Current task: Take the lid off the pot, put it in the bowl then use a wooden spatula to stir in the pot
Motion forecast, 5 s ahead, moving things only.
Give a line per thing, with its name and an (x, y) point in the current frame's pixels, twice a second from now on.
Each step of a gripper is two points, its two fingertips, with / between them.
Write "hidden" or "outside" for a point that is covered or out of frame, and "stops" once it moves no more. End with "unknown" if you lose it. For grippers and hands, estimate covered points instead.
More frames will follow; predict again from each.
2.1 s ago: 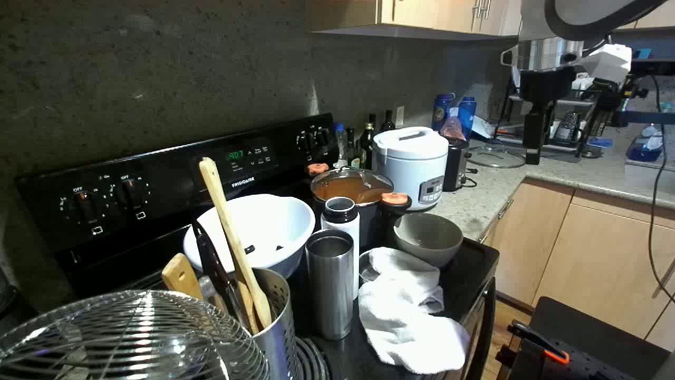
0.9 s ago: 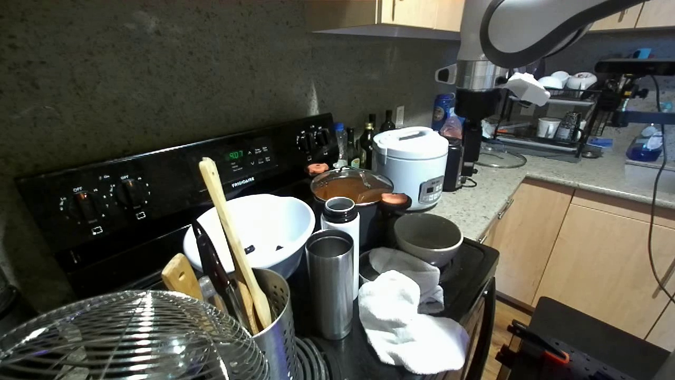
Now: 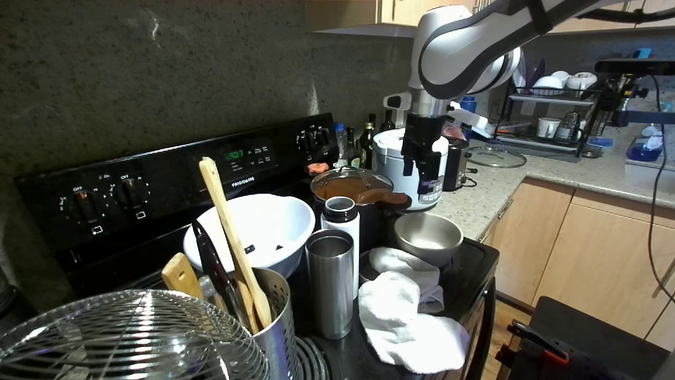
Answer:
gripper: (407, 175)/(422, 192) (391, 180)/(404, 196) (391, 189)/(397, 196) (394, 191)/(397, 195) (394, 193)/(398, 196) (394, 194)/(399, 197) (394, 193)/(402, 196) (388, 169)/(412, 179) (385, 153)/(401, 167) (381, 158)/(379, 172) (375, 145)/(366, 158)

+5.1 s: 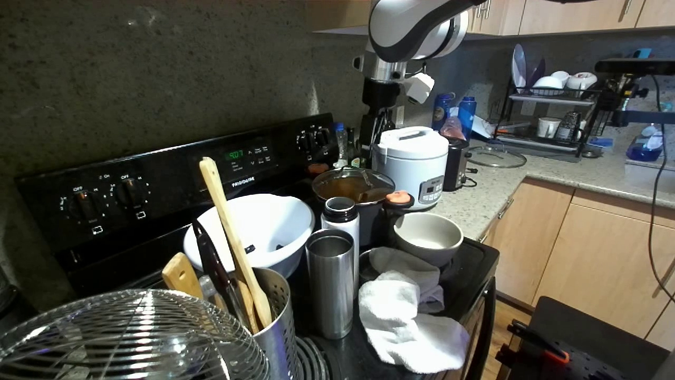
glass pot lid: (353, 185) (353, 185) (353, 185) (354, 184) (354, 182) (353, 178) (346, 162) (312, 170) (280, 183) (261, 201) (250, 230)
gripper: (375, 143)/(366, 157) (372, 153)/(362, 167) (363, 163)/(352, 178) (359, 170)/(353, 178) (355, 171)/(353, 174) (354, 164)/(352, 167) (347, 141)/(346, 143) (314, 146)/(313, 149) (273, 160)/(272, 163) (248, 181)/(247, 185) (246, 192)/(245, 198)

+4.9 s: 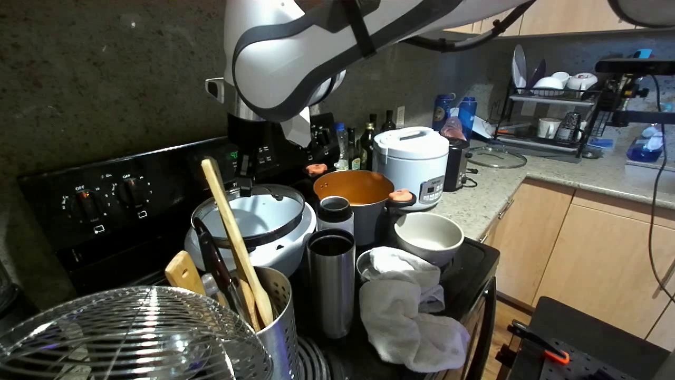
glass pot lid: (248, 214) (254, 237) stops
long wooden spatula: (241, 254) (241, 254) (241, 254) (241, 254) (241, 254) (241, 254) (239, 254) (234, 252) (230, 251) (227, 250) (233, 231)
wire skimmer: (135, 343) (135, 343) (135, 343) (135, 343) (135, 343) (135, 343) (139, 342) (153, 339) (164, 337) (165, 336) (202, 322)
darker wooden spoon: (236, 259) (236, 259) (236, 259) (236, 259) (236, 259) (236, 259) (235, 258) (229, 255) (224, 252) stops
black-tipped tongs: (226, 287) (226, 287) (226, 287) (226, 287) (226, 287) (226, 287) (224, 287) (219, 286) (214, 286) stops
gripper: (246, 190)/(245, 194) (246, 175)/(242, 191) (270, 150)/(265, 167) (324, 140)/(337, 137) (321, 155)/(348, 147) (278, 196)/(292, 210) (241, 228)/(249, 253) (230, 227)/(233, 244) (224, 208)/(225, 233) (215, 218)/(214, 232) (220, 213)/(219, 220)

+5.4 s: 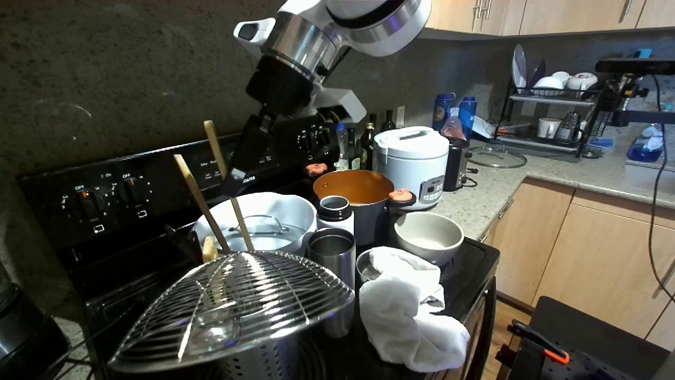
long wooden spatula: (238, 215) (250, 153) (271, 95) (308, 89) (354, 131) (355, 166) (354, 178) (354, 185) (349, 184) (343, 180) (337, 176)
wire skimmer: (232, 311) (219, 273) (248, 376) hidden hidden hidden hidden hidden hidden hidden hidden
black-tipped tongs: (209, 283) (212, 282) (208, 301) hidden hidden hidden hidden hidden hidden hidden hidden
short wide wooden turner: (219, 290) (217, 282) (219, 351) hidden hidden hidden hidden hidden hidden hidden hidden
gripper: (228, 189)/(227, 193) (243, 129)/(243, 130) (268, 57)/(266, 55) (306, 52)/(302, 54) (352, 106)/(349, 110) (350, 142)/(347, 147) (347, 177)/(343, 182) (350, 172)/(345, 178) (341, 162)/(335, 167) (332, 159)/(325, 163) (329, 145)/(323, 148)

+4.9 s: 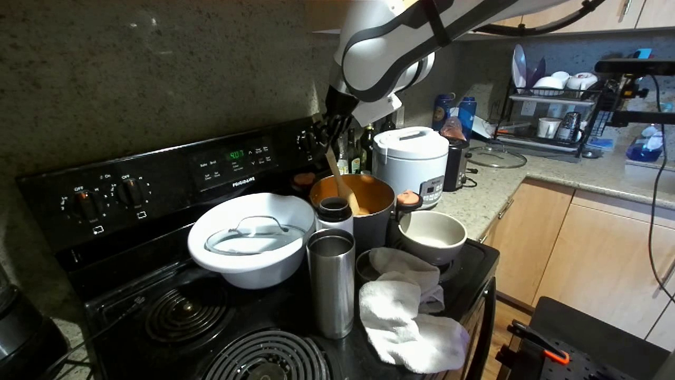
long wooden spatula: (337, 176) (331, 175) (331, 170) (333, 165) (335, 158) (319, 135) (286, 126) (268, 140) (260, 163) (259, 179) (265, 186)
gripper: (330, 146)/(324, 150) (324, 143)/(317, 146) (332, 136)/(326, 139) (323, 128)/(316, 132) (329, 131)/(323, 135) (316, 103)/(309, 106) (283, 90)/(275, 90) (264, 119)/(256, 119) (258, 138)/(250, 140) (271, 155)/(256, 159) (288, 162)/(264, 171)

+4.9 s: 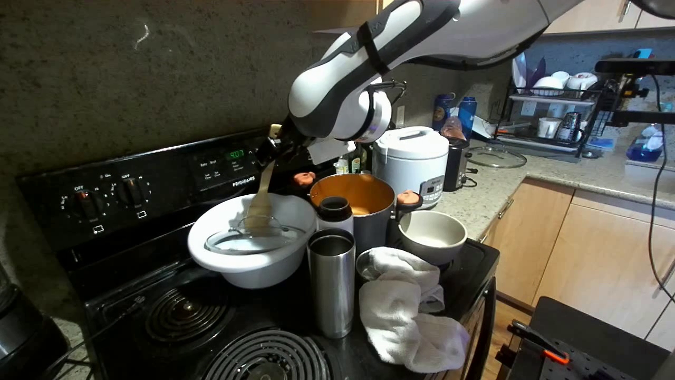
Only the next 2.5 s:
long wooden spatula: (264, 185) (267, 188) (270, 192) (276, 202) (290, 222) (295, 226)
gripper: (286, 161)/(262, 169) (292, 167)/(269, 178) (306, 181)/(284, 193) (313, 189)/(291, 204) (332, 188)/(313, 204) (332, 165)/(313, 179)

